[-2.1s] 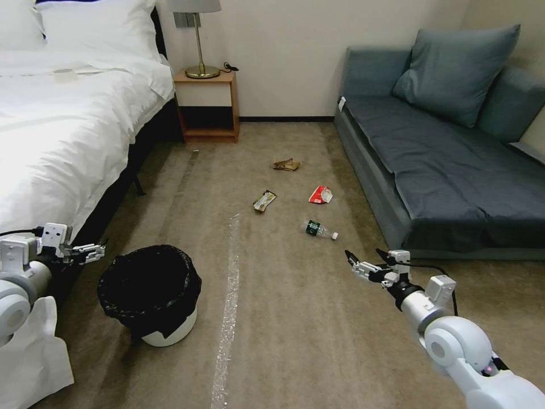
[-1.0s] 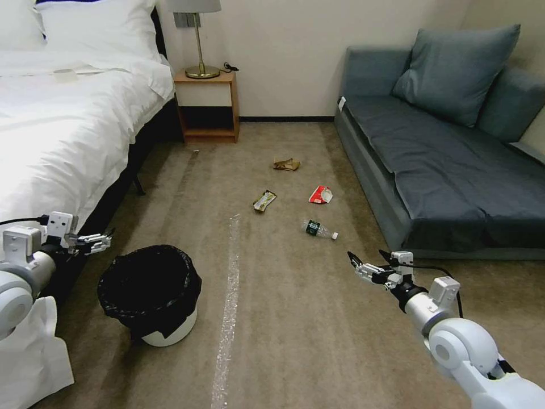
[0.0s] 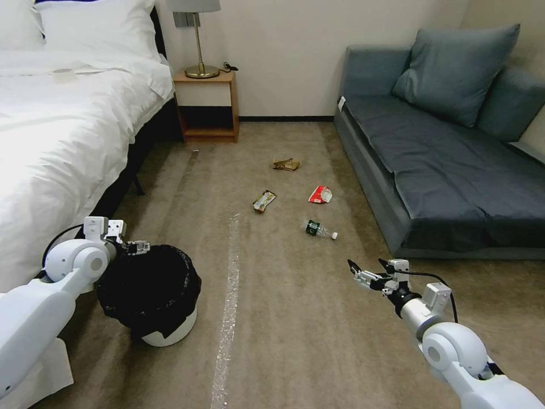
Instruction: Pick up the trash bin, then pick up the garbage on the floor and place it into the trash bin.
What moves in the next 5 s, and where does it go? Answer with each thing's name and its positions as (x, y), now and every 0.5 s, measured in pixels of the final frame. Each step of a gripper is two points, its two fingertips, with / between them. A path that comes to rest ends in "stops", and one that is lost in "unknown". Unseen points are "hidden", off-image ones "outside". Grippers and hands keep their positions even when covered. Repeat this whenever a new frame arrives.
white trash bin with black liner: (152, 295) (152, 295) (152, 295) (158, 290) (159, 284) (157, 275) (157, 259) (153, 248) (147, 243) (143, 237) (150, 234)
robot's left gripper: (115, 246)/(150, 245) (93, 257)/(130, 258) (112, 273)/(145, 273) (118, 273)/(134, 273) (117, 278)/(123, 278) (117, 269)/(122, 269) (121, 252)/(122, 252) (121, 228)/(121, 228) (114, 221)/(114, 221) (108, 216)/(109, 217) (114, 213)/(114, 213)

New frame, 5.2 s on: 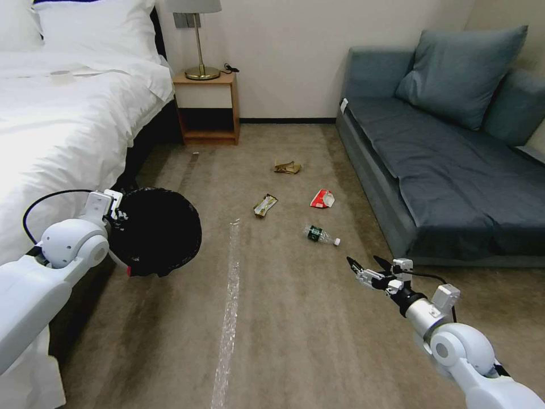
white trash bin with black liner: (153, 233) (158, 231) (157, 230) (157, 229) (158, 228) (156, 229) (149, 231) (138, 235) (133, 248) (136, 256) (138, 258)
clear plastic bottle with green label: (320, 235) (323, 249) (326, 262) (331, 279) (337, 301) (342, 327) (347, 349) (351, 362) stops
yellow snack wrapper: (265, 205) (265, 215) (266, 226) (266, 238) (267, 254) (267, 272) (268, 288) (268, 297) stops
crushed red paper cup: (323, 199) (326, 209) (329, 219) (332, 231) (336, 245) (341, 262) (345, 275) (347, 284) stops
robot's left gripper: (118, 212)/(119, 212) (125, 210)/(126, 210) (123, 210)/(123, 210) (125, 207)/(126, 207) (125, 207)/(125, 207) (124, 207)/(124, 207) (117, 210)/(117, 210) (101, 213)/(101, 213) (96, 224)/(97, 224) (104, 234)/(105, 234) (108, 231)/(108, 231)
robot's right gripper: (375, 257)/(349, 259) (375, 257)/(350, 258) (372, 258)/(347, 259) (372, 259)/(347, 260) (372, 259)/(346, 260) (371, 260)/(346, 261) (368, 262)/(343, 264) (359, 275)/(333, 281) (346, 309)/(323, 323) (342, 338)/(320, 355) (348, 348)/(327, 366)

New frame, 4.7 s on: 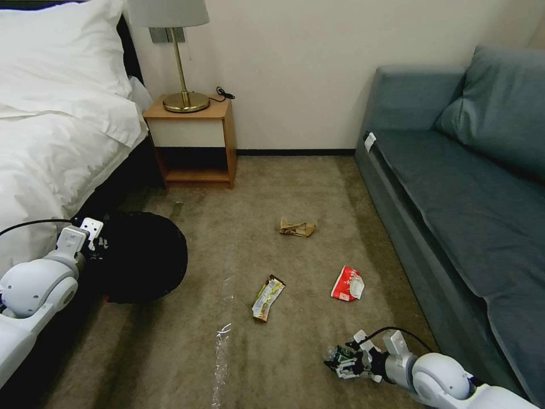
white trash bin with black liner: (136, 257) (139, 258) (142, 260) (145, 261) (147, 261) (162, 259) (180, 254) (199, 245) (190, 245) (190, 243) (184, 243)
clear plastic bottle with green label: (351, 362) (349, 364) (347, 366) (345, 367) (341, 357) (308, 294) (264, 229) (204, 213) (195, 222) (194, 251) (190, 258)
robot's left gripper: (102, 234)/(103, 234) (109, 233)/(109, 234) (111, 237)/(112, 237) (113, 237)/(113, 237) (114, 238)/(114, 239) (124, 234)/(125, 234) (147, 234)/(147, 234) (168, 225)/(168, 226) (153, 227)/(154, 227) (159, 227)/(159, 227) (150, 225)/(150, 225)
robot's right gripper: (347, 345)/(325, 363) (350, 351)/(329, 370) (351, 352)/(331, 369) (339, 354)/(329, 364) (334, 352)/(330, 355) (312, 272)/(308, 275) (265, 218)/(261, 220) (201, 202)/(196, 204) (196, 211)/(185, 213) (198, 209)/(174, 214) (226, 213)/(203, 219)

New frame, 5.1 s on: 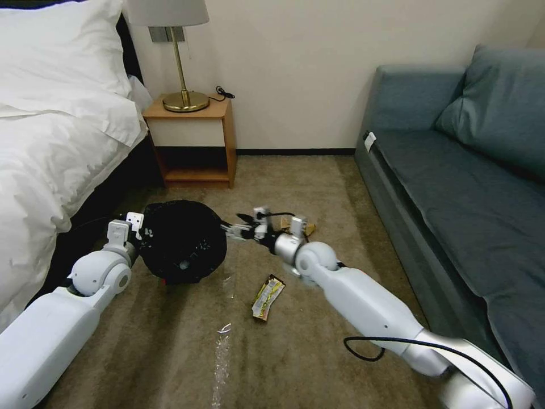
white trash bin with black liner: (182, 243) (176, 244) (175, 246) (171, 249) (170, 251) (175, 252) (176, 252) (180, 252) (186, 252) (192, 252) (200, 248)
clear plastic bottle with green label: (189, 258) (185, 258) (185, 261) (182, 262) (181, 263) (188, 263) (190, 263) (192, 263) (197, 263) (202, 263) (210, 259)
yellow snack wrapper: (268, 297) (268, 297) (268, 297) (268, 297) (268, 297) (268, 297) (261, 297) (262, 295) (258, 269) (252, 236) (230, 218)
robot's left gripper: (148, 226)/(149, 226) (142, 226)/(142, 226) (140, 230)/(141, 230) (136, 233)/(136, 233) (135, 235)/(136, 235) (141, 236)/(141, 236) (142, 235)/(142, 235) (145, 237)/(146, 237) (147, 240)/(147, 240) (155, 240)/(156, 240) (167, 235)/(167, 235)
robot's right gripper: (238, 216)/(216, 222) (264, 250)/(243, 255) (264, 293)/(241, 302) (264, 301)/(242, 312) (267, 301)/(245, 313) (271, 305)/(250, 316) (263, 307)/(253, 312) (259, 309)/(259, 309) (257, 295)/(257, 295) (250, 262)/(250, 262) (227, 235)/(227, 235)

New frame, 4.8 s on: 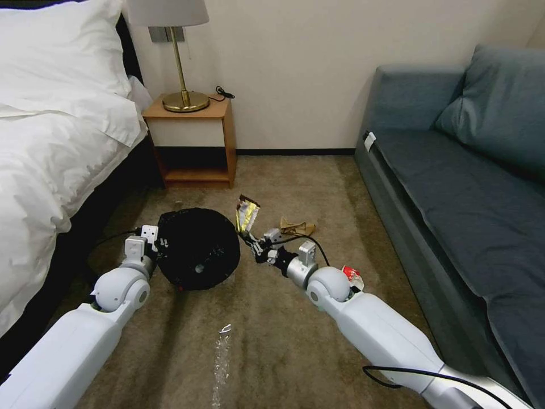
yellow snack wrapper: (247, 216) (204, 220) (200, 255) (200, 263) (195, 267) (187, 268) hidden hidden hidden hidden hidden
crushed red paper cup: (347, 284) (347, 284) (347, 284) (347, 284) (347, 284) (347, 284) (347, 284) (347, 284) (352, 300) (357, 320) (362, 340)
robot's left gripper: (163, 235)/(164, 235) (173, 234)/(173, 234) (171, 233)/(172, 233) (169, 237)/(169, 237) (151, 240)/(152, 240) (152, 237)/(152, 237) (166, 233)/(167, 233) (162, 229)/(163, 229) (157, 233)/(158, 233) (161, 233)/(162, 233) (163, 233)/(163, 233)
robot's right gripper: (243, 237)/(243, 237) (198, 243)/(197, 243) (196, 251)/(182, 259) (213, 246)/(187, 261) (249, 235)/(225, 246) (288, 239)/(266, 246) (326, 238)/(302, 242) (337, 237)/(313, 240) (334, 240)/(311, 244) stops

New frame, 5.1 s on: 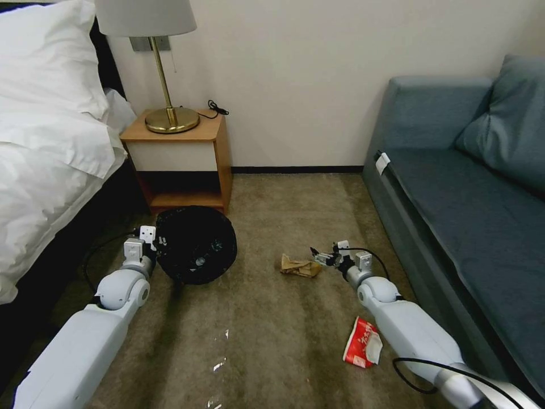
white trash bin with black liner: (195, 245) (191, 249) (188, 252) (184, 255) (189, 255) (190, 257) (192, 262) stops
clear plastic bottle with green label: (208, 254) (205, 257) (202, 260) (199, 263) (203, 262) stops
crushed red paper cup: (363, 344) (363, 345) (363, 345) (363, 345) (363, 345) (363, 345) (361, 343) (360, 343) (357, 338) (353, 333) (350, 327)
robot's left gripper: (162, 233)/(163, 233) (149, 236)/(149, 236) (152, 235)/(152, 235) (151, 245)/(152, 245) (159, 244)/(160, 244) (160, 247)/(160, 247) (162, 252)/(162, 252) (162, 253)/(162, 253) (160, 252)/(161, 252) (158, 251)/(158, 251) (157, 248)/(157, 248)
robot's right gripper: (336, 245)/(313, 250) (354, 272)/(329, 276) (342, 298)/(316, 302) (353, 324)/(326, 326) (386, 330)/(357, 332) (380, 338)/(351, 339) (373, 341)/(345, 342) (373, 342)/(345, 343) (364, 340)/(347, 340) (355, 339)/(349, 340) (347, 328)/(347, 328)

